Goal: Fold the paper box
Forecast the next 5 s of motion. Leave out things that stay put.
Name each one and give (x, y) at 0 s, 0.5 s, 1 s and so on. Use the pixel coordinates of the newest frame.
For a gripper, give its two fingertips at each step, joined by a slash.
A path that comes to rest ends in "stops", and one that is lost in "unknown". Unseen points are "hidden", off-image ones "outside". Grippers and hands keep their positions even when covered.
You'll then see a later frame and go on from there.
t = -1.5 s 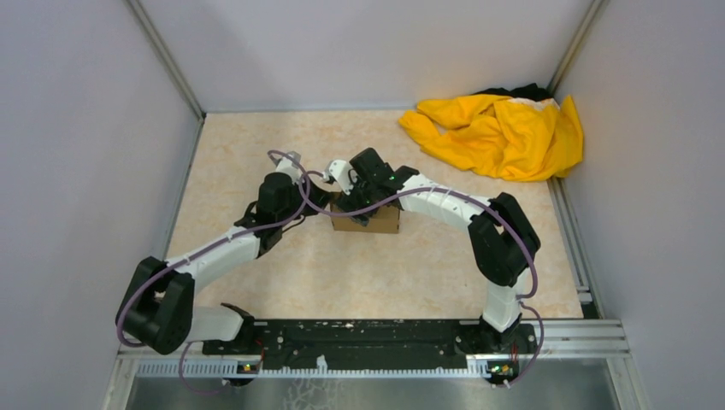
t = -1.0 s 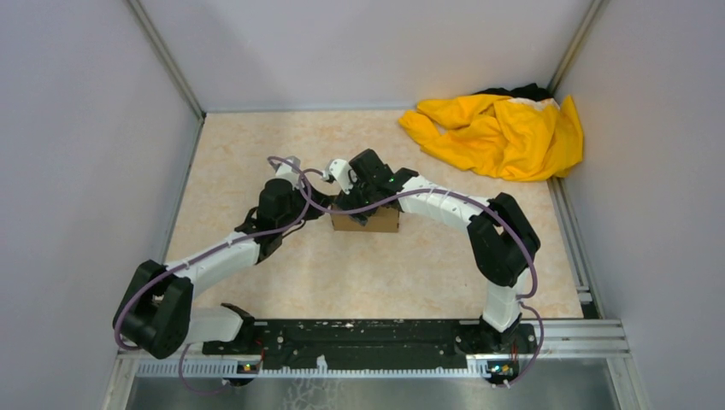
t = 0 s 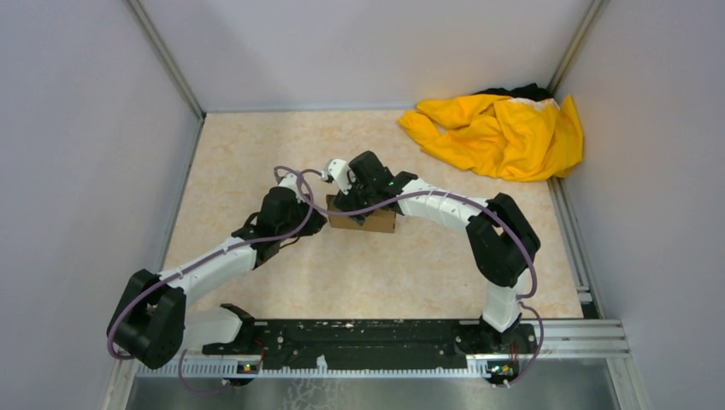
brown cardboard box: (361, 214) (364, 221) (367, 228) (369, 236) (371, 241) stops
robot's left gripper: (323, 219)/(326, 219) (315, 217)/(325, 217) (317, 206)/(331, 208) (329, 211)/(344, 216) (335, 216)/(349, 223) (338, 219)/(351, 226) (336, 218)/(351, 225) (335, 203)/(352, 211) (353, 163)/(371, 182) (353, 218)/(364, 241) (360, 220)/(369, 246)
robot's right gripper: (351, 216)/(361, 197) (351, 215)/(361, 196) (356, 225)/(362, 207) (360, 245)/(363, 224) (362, 255)/(366, 230) (366, 262)/(371, 234) (362, 248)/(370, 219) (365, 233)/(376, 204) (387, 186)/(417, 168) (395, 207)/(426, 194) (398, 214)/(428, 202)

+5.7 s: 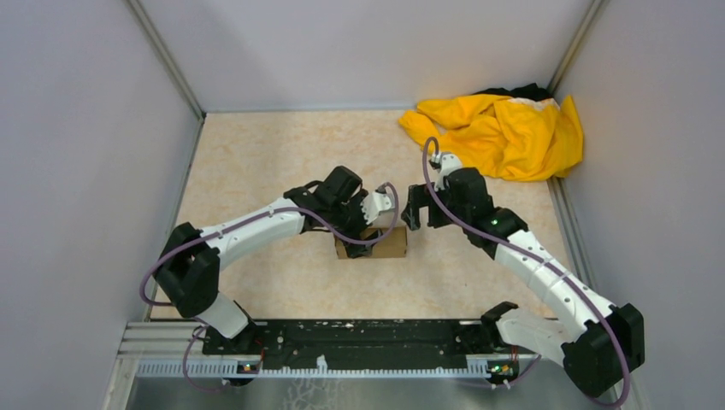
robot's right gripper: (404, 214)/(434, 206) (419, 209)/(445, 207) (425, 218)/(440, 213) (418, 217)/(432, 208) (421, 219)/(436, 209) (418, 225)/(431, 214) (418, 216)/(428, 205) (414, 217)/(421, 206) (411, 218)/(417, 208) (409, 218)/(413, 211) (408, 216)/(409, 215)

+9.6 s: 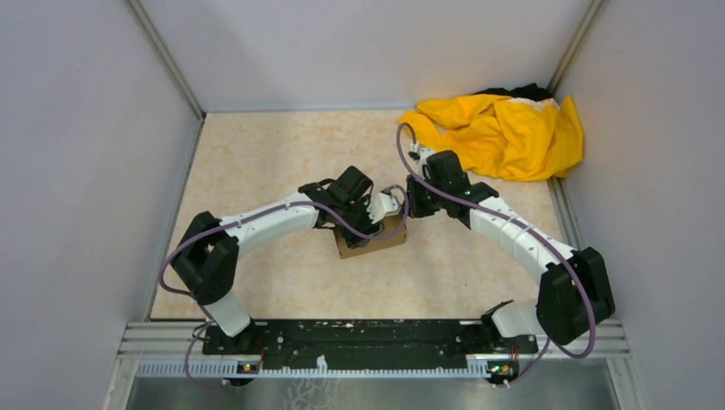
brown cardboard box: (372, 234) (372, 234) (374, 237) (376, 236) (378, 231) (377, 213) stops
robot's left gripper: (360, 230)/(366, 246) (360, 229)/(366, 246) (362, 230)/(367, 247) (364, 230)/(369, 246) (365, 226)/(371, 242) (362, 208)/(370, 224) (361, 205)/(369, 220) stops
robot's right gripper: (400, 210)/(401, 210) (401, 212)/(401, 212) (406, 217)/(406, 217) (409, 219)/(409, 219) (411, 217)/(411, 217) (408, 223)/(410, 222) (421, 181)/(425, 180) (406, 173)/(410, 172) (397, 178)/(402, 177) (401, 181)/(403, 180) (403, 186)/(404, 185)

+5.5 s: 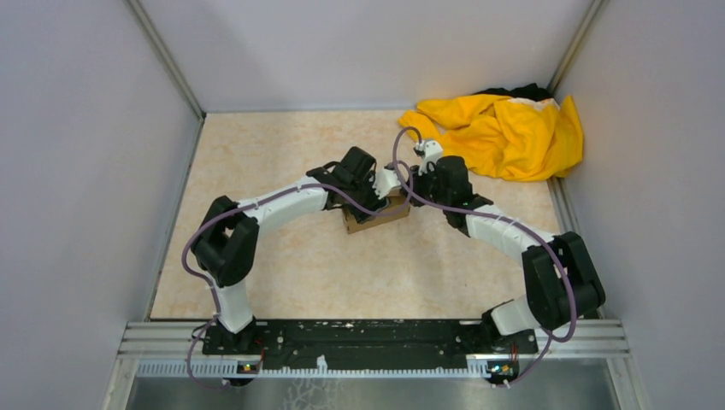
brown cardboard box: (376, 210) (376, 211) (375, 213) (374, 214) (373, 214) (373, 214) (373, 214) (372, 215) (372, 220) (377, 240) (377, 242)
robot's left gripper: (366, 203)/(374, 218) (366, 203)/(373, 218) (368, 203)/(376, 219) (362, 201)/(373, 219) (358, 198)/(373, 220) (360, 191)/(375, 214) (358, 178)/(375, 200) (360, 187)/(363, 189) (349, 205)/(351, 206) (340, 211)/(342, 211) (336, 198)/(338, 199)
robot's right gripper: (401, 190)/(402, 190) (400, 191)/(401, 191) (399, 194)/(401, 193) (397, 195)/(398, 195) (397, 195)/(398, 195) (396, 195)/(397, 194) (396, 195)/(397, 194) (395, 196)/(396, 196) (394, 197)/(395, 196) (399, 225)/(401, 225) (401, 211)/(404, 210)

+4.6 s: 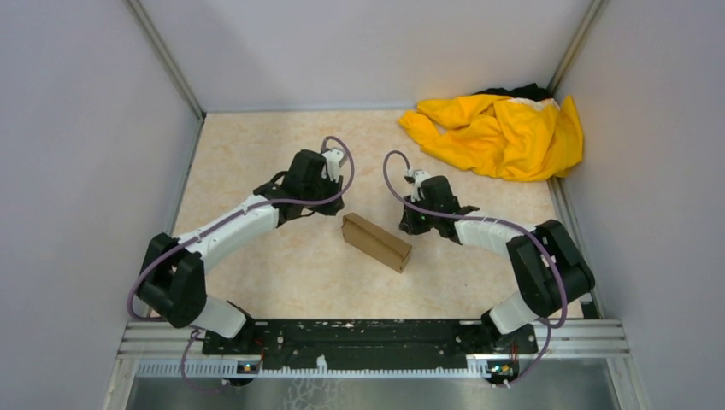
brown cardboard box: (377, 242) (377, 242) (377, 242) (376, 244) (373, 246) (368, 248) stops
robot's left gripper: (340, 204)/(343, 205) (332, 195)/(332, 196) (332, 238)/(332, 238) (346, 237)/(346, 237) (352, 234)/(352, 234) (357, 225)/(357, 225) stops
robot's right gripper: (401, 226)/(402, 225) (398, 204)/(400, 203) (374, 206)/(375, 205) (363, 218)/(364, 217) (363, 222)/(364, 221) (361, 223)/(363, 222) (363, 223)/(365, 222) (360, 223)/(361, 223) (369, 210)/(371, 208) stops

